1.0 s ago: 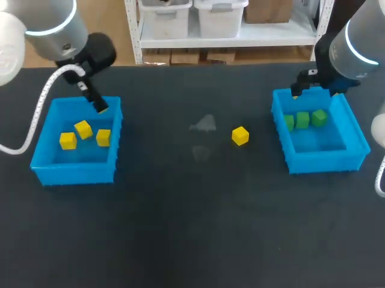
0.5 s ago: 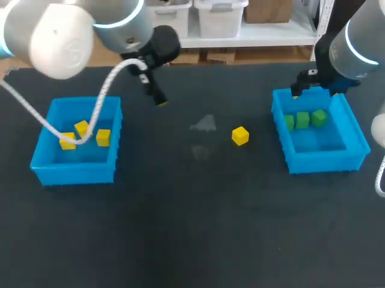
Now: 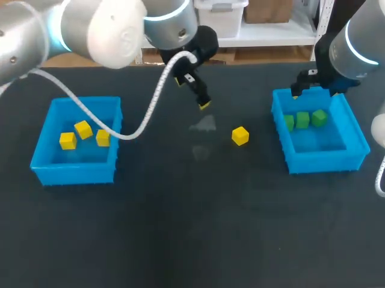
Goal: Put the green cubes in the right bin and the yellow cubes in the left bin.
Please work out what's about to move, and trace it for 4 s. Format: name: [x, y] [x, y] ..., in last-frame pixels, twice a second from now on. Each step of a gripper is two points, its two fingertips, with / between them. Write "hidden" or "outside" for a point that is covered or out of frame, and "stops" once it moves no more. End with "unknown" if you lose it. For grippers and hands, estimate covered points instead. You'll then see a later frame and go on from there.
yellow cube: [240, 136] [240, 136] [240, 136] [240, 136] [237, 132] [229, 123] [202, 114] [147, 108] [92, 101]
robot's left gripper: [182, 84]/[201, 106] [206, 101]/[227, 121] [221, 112]/[240, 133] [228, 121]/[247, 142] [229, 127]/[247, 148] [234, 130]/[241, 139] [207, 98]/[214, 105] [148, 71]/[157, 77] [83, 91]/[94, 95]

